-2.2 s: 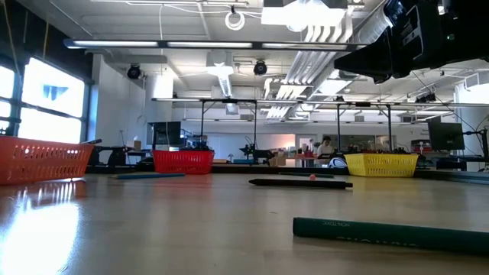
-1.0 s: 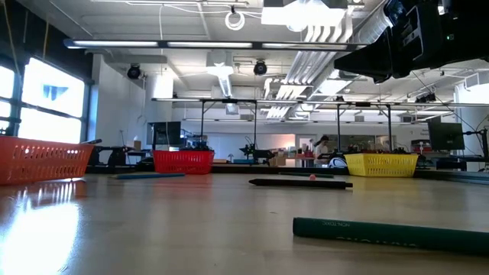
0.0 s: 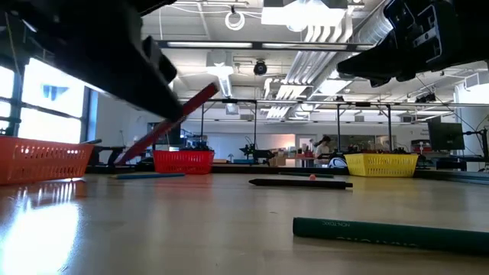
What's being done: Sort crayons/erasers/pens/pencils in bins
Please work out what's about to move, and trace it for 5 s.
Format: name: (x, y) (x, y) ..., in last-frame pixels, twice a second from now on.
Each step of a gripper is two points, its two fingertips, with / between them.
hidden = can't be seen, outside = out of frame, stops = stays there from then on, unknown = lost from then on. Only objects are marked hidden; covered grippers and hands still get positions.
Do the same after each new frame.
red crayon: (167, 125) (251, 60) (253, 39) (256, 23) (259, 22) (261, 21) (279, 20) (366, 58) (470, 45) hidden hidden
robot's left gripper: (203, 122)/(203, 121) (263, 55)/(263, 54) (260, 36)/(261, 36) (263, 19)/(263, 19) (266, 19)/(266, 18) (266, 18)/(267, 12) (264, 41)/(267, 31) (264, 49)/(266, 42) (264, 49)/(265, 44) (264, 52)/(265, 47) (263, 57)/(264, 52)
robot's right gripper: (337, 67)/(337, 67) (319, 54)/(317, 56) (282, 5)/(278, 25) outside/(257, 12) outside/(255, 2) outside outside (342, 33)/(341, 34) (432, 37)/(432, 38) outside outside

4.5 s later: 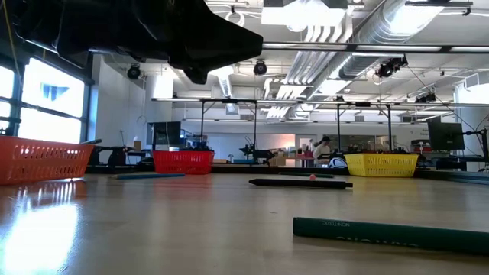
blue pencil: (147, 176) (147, 176) (147, 176) (147, 176) (147, 176) (147, 176) (147, 176) (152, 173) (165, 165) (177, 157) (172, 159)
robot's left gripper: (264, 52)/(265, 47) (263, 57)/(264, 52) (263, 58)/(264, 53) (258, 74)/(259, 71) (237, 72)/(237, 72) (188, 121)/(188, 121) (164, 154)/(166, 155) (158, 169)/(161, 170) (158, 177)/(159, 177) (170, 169)/(170, 169) (197, 133)/(197, 133)
robot's right gripper: outside outside outside outside outside (359, 105)/(359, 105) (342, 107)/(342, 107) (342, 107)/(342, 107) (342, 107)/(342, 107) (342, 107)/(342, 107) (351, 104)/(351, 104)

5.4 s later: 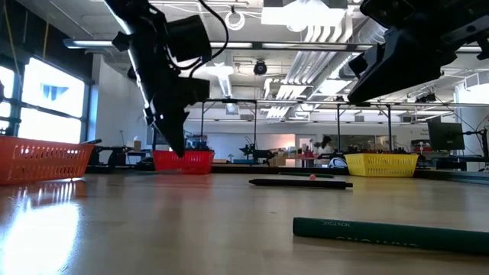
blue pencil: (145, 173) (120, 174) (121, 174) (121, 174) (121, 175) (122, 177) (125, 174) (151, 135) (89, 83) hidden hidden
robot's left gripper: (184, 154)/(184, 154) (165, 147)/(166, 148) (139, 154)/(144, 157) (135, 167)/(137, 170) (138, 175)/(139, 175) (138, 179)/(137, 179) (146, 176)/(146, 176) (200, 134)/(199, 134) (133, 72)/(133, 72) (75, 109)/(75, 109) (70, 111)/(70, 111)
robot's right gripper: (351, 100)/(351, 100) (350, 98)/(350, 98) (350, 98)/(350, 98) (350, 98)/(350, 98) (350, 98)/(350, 98) (350, 97)/(350, 97) (349, 97)/(349, 97) (349, 96)/(349, 96) (349, 97)/(349, 97) (347, 91)/(347, 91) (345, 89)/(345, 89)

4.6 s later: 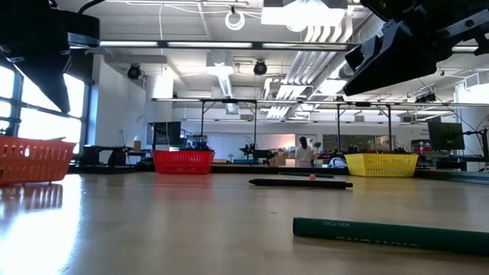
blue pencil: hidden hidden (55, 175) (55, 175) (55, 175) (56, 175) (57, 175) (74, 168) (92, 161) (115, 159) (143, 163)
robot's left gripper: (72, 112)/(72, 112) (71, 112)/(71, 112) (108, 121)/(108, 121) (87, 135)/(87, 135) (91, 158)/(91, 160) (83, 168)/(85, 170) (77, 176)/(80, 176) (79, 177)/(79, 178) (117, 160)/(117, 160) (153, 128)/(153, 128) (173, 118)/(173, 118)
robot's right gripper: (346, 91)/(346, 91) (345, 89)/(345, 89) (319, 79)/(319, 79) (283, 95)/(283, 95) (277, 104)/(277, 104) (276, 101)/(276, 101) (276, 103)/(276, 103) stops

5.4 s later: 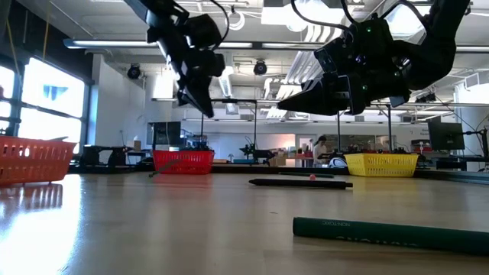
blue pencil: (167, 167) (178, 171) (189, 175) (196, 176) (198, 174) (203, 173) (212, 177) (214, 178) (215, 178) (217, 178) (219, 169)
robot's left gripper: (209, 115)/(209, 115) (215, 141)/(215, 141) (171, 167)/(171, 167) (165, 178)/(164, 179) (159, 176)/(159, 176) (172, 166)/(172, 166) (173, 166)/(173, 166) (198, 135)/(198, 135) (195, 119)/(195, 119) (199, 111)/(199, 111) (199, 98)/(199, 98)
robot's right gripper: (277, 106)/(277, 106) (279, 110)/(279, 110) (279, 113)/(279, 113) (279, 112)/(279, 112) (279, 112)/(279, 112) (281, 124)/(281, 124) (259, 157)/(258, 156) (237, 162)/(241, 163) (229, 179)/(235, 179) (237, 183)/(238, 183) (242, 173)/(242, 173)

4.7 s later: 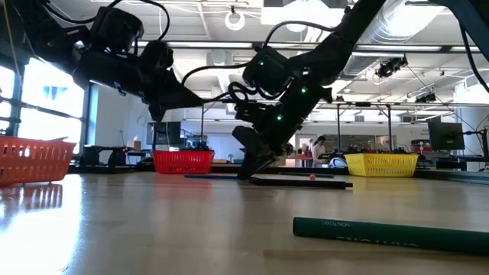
blue pencil: (218, 177) (219, 163) (202, 117) (188, 50) (183, 42) (180, 37) (179, 51) (171, 82) (132, 80) (48, 92) (40, 111)
robot's left gripper: (202, 102)/(202, 102) (186, 95)/(186, 95) (182, 94)/(182, 86) (181, 57)/(177, 43) (181, 20)/(172, 3) (176, 4)/(174, 1) (178, 10)/(178, 10) (193, 64)/(193, 64) (165, 67)/(165, 67) (76, 109)/(76, 109) (61, 130)/(61, 130)
robot's right gripper: (241, 177)/(242, 177) (235, 165)/(235, 165) (212, 124)/(213, 125) (200, 63)/(200, 63) (189, 42)/(189, 42) (189, 40)/(189, 40) (188, 48)/(201, 52) (230, 27)/(240, 26) (242, 29)/(243, 29) (245, 39)/(245, 39) (242, 40)/(242, 40)

